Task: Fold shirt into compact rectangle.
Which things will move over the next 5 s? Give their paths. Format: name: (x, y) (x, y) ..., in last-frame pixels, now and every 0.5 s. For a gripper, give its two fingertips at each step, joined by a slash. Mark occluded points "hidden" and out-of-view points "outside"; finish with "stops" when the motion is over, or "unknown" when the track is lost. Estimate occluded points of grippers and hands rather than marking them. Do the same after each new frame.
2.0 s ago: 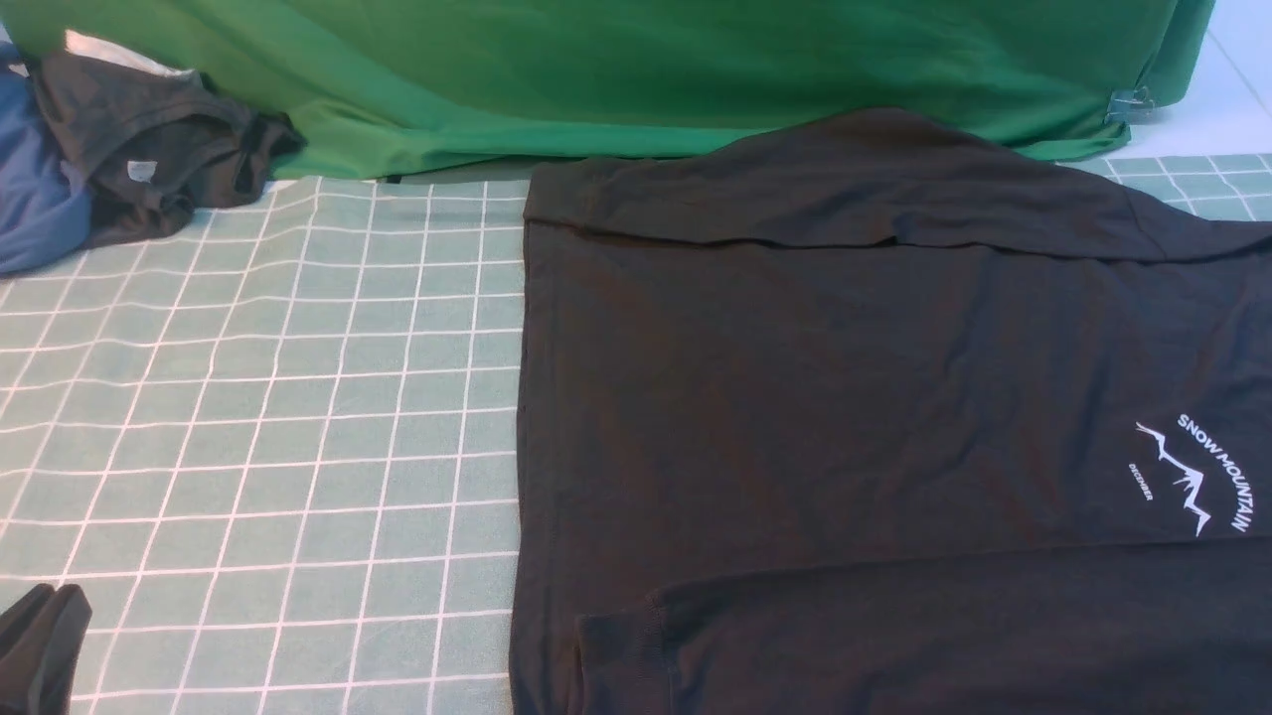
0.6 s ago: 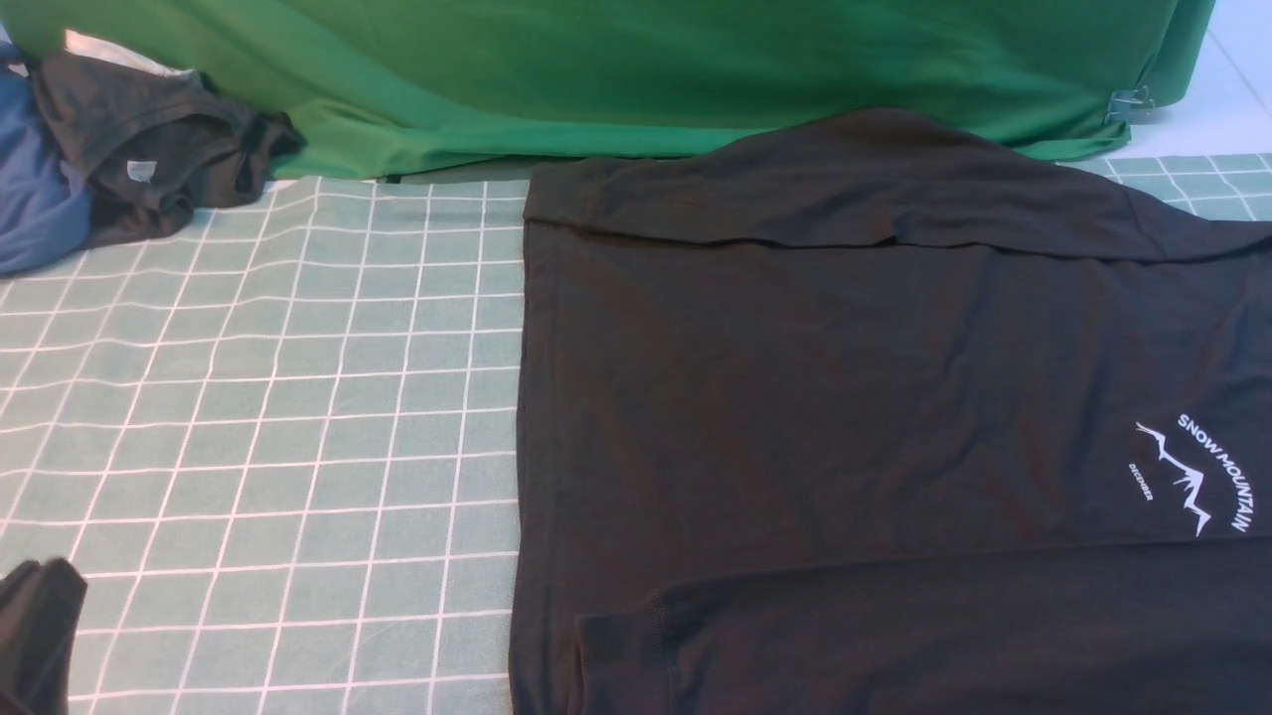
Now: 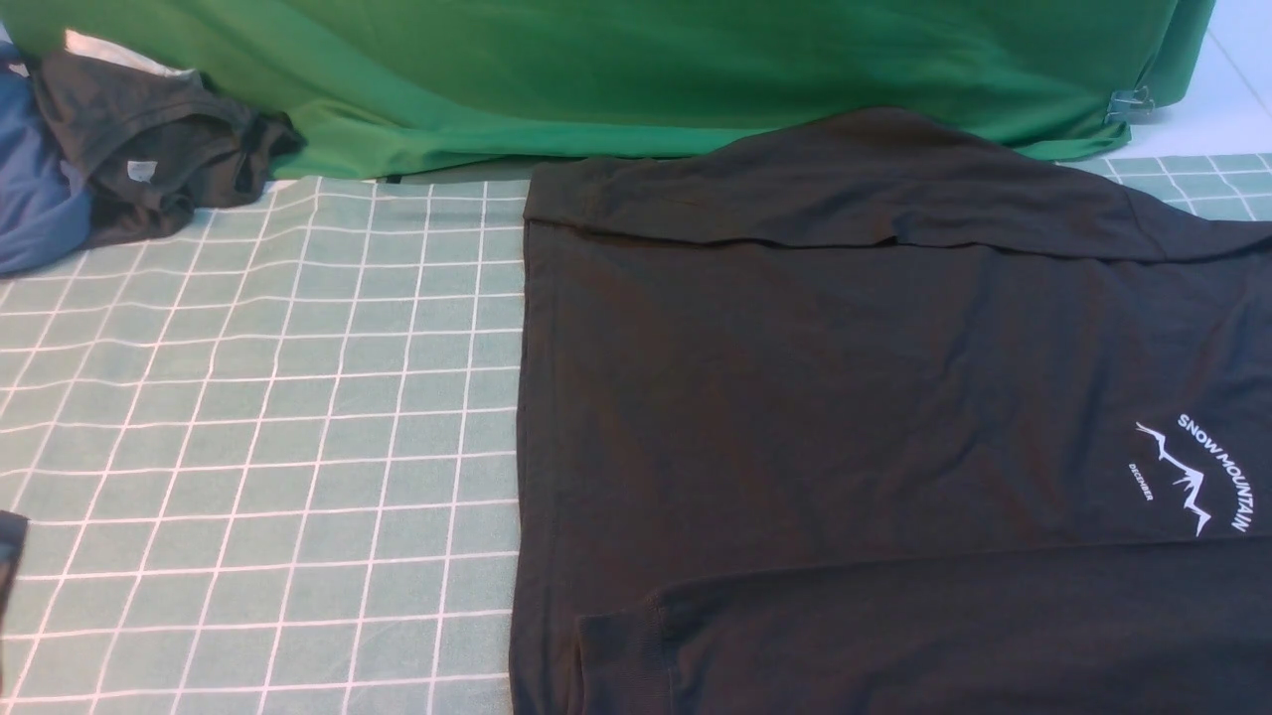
robot's left gripper: outside outside (140, 484)/(141, 479) (375, 481)/(381, 479) (560, 681)/(568, 686) (569, 589)/(632, 625) (589, 610)/(630, 635) (601, 627)/(603, 628) (606, 368)/(608, 368) (589, 353)/(591, 353) (627, 451)/(681, 477)

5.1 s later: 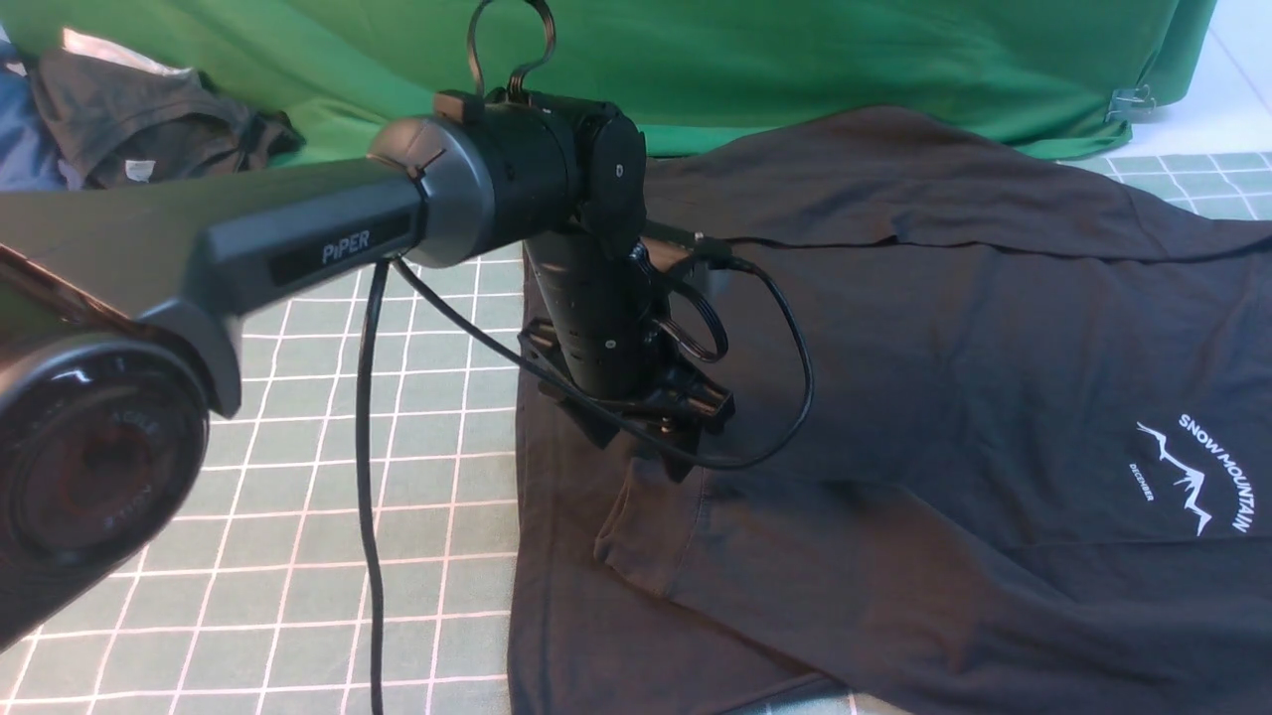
dark long-sleeve shirt: (894, 433) (892, 431) (886, 423) (867, 397) stops
robot's left gripper: (622, 442)/(683, 471) (647, 491)/(696, 511) (649, 394)/(654, 396) (607, 276)/(613, 276) (504, 54)/(574, 51) (500, 183)/(562, 168) (520, 198)/(577, 177) (548, 195)/(575, 185) (540, 174)/(558, 169) (536, 185)/(560, 179) (540, 157)/(541, 157)

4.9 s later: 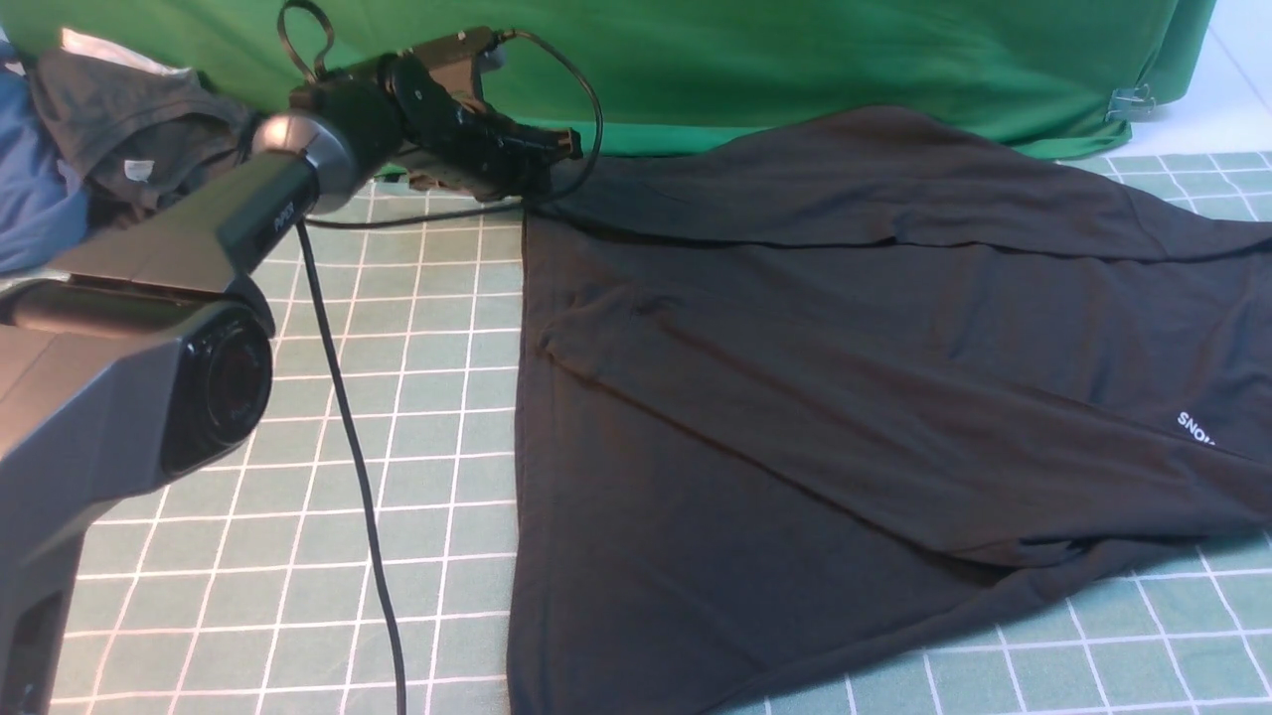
dark long-sleeve shirt: (867, 397) (866, 398) (862, 403) (860, 410) (859, 413) (859, 413) (860, 414) (862, 421) (843, 427) stops
robot's left gripper: (542, 176)/(544, 176) (540, 156)/(541, 156) (529, 65)/(531, 64) (532, 329)/(534, 328) (454, 456)/(504, 454) (460, 655)/(555, 659) (549, 706)/(584, 707) (504, 644)/(506, 644) (393, 622)/(395, 622) stops
robot's right gripper: outside outside outside outside outside outside outside outside outside (1049, 640)/(1086, 578) (1113, 597)/(1142, 528)

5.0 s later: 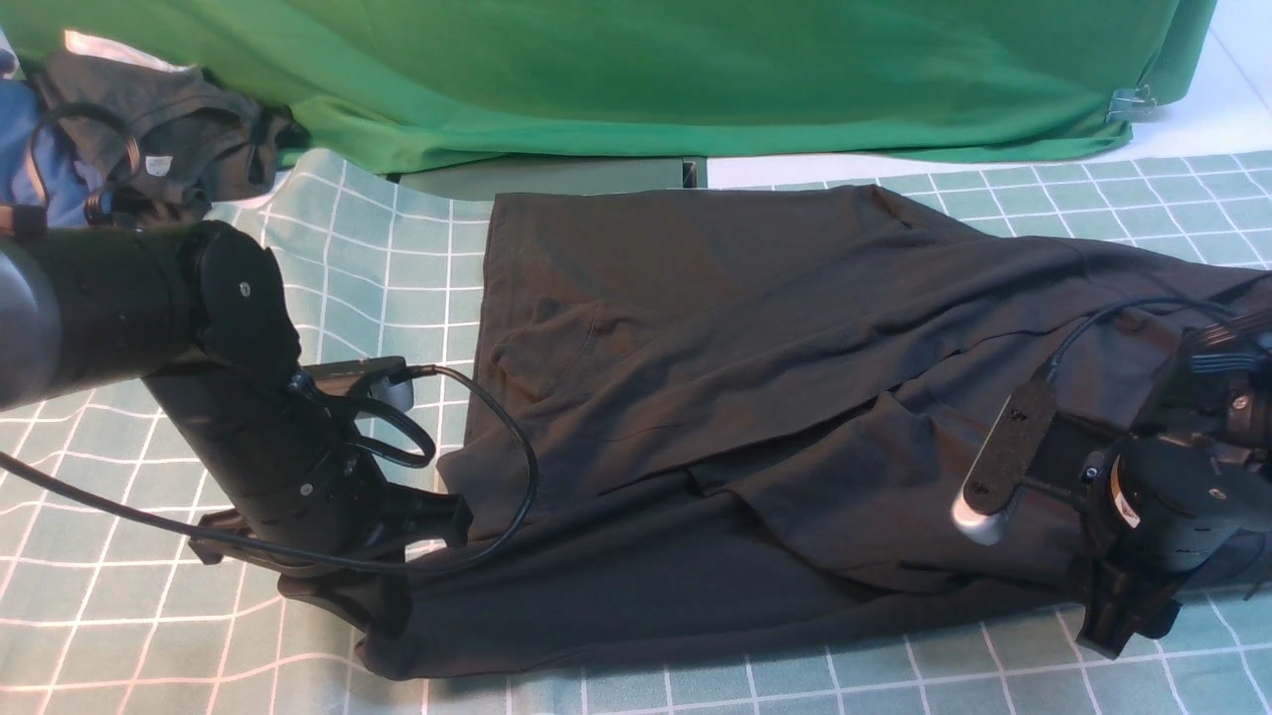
dark long-sleeve shirt: (843, 427) (846, 420) (898, 520) (898, 520) (898, 520) (898, 520) (898, 520) (898, 520) (898, 485) (898, 449) (898, 424)
robot's left gripper: (390, 621)/(392, 621) (402, 569)/(404, 569) (307, 687)/(309, 687) outside outside outside outside outside (545, 609)/(547, 609) (571, 294)/(573, 293) (549, 160)/(551, 159)
robot's right gripper: (1113, 597)/(1142, 528) (1153, 563)/(1155, 556) outside outside outside outside outside outside outside (1270, 466)/outside (1185, 343)/(1191, 340)

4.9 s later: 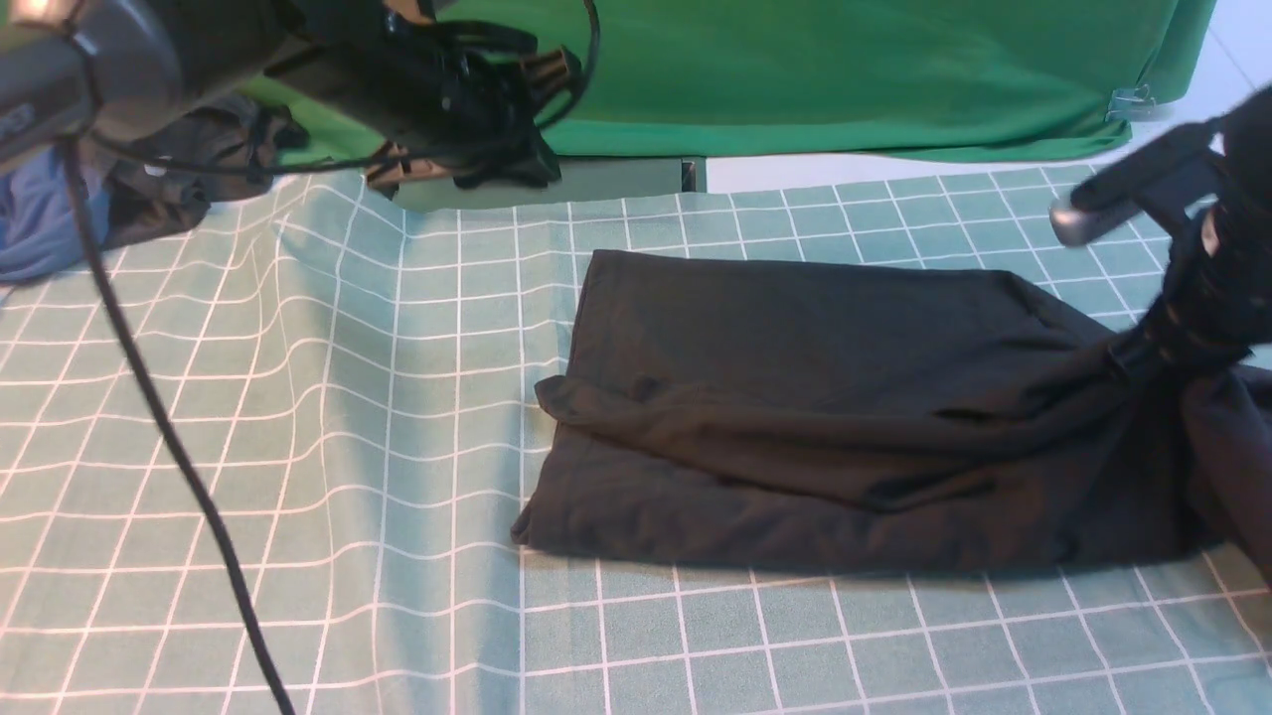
dark long-sleeve shirt: (898, 425) (898, 419) (898, 419) (898, 419) (904, 401) (909, 381) (903, 365) (915, 349) (931, 339) (925, 345) (918, 344)
robot's left gripper: (548, 169)/(550, 168) (582, 319)/(585, 319) (543, 397)/(591, 396) (569, 413)/(604, 410) (603, 285)/(606, 284) (565, 240)/(568, 240) (564, 213)/(566, 212) (531, 165)/(562, 150) (556, 99)/(584, 88) (594, 150)/(611, 145) (652, 332)/(674, 331)
robot's right gripper: (1195, 357)/(1201, 354) (1166, 347)/(1172, 344) (1166, 347)/(1172, 344) (1165, 348)/(1172, 344) (1164, 338)/(1169, 334) (1155, 291)/(1160, 288) (1097, 269)/(1102, 265) (1051, 237)/(1094, 217) (1121, 131)/(1127, 128) (1084, 163)/(1133, 143) (1122, 300)/(1124, 299)

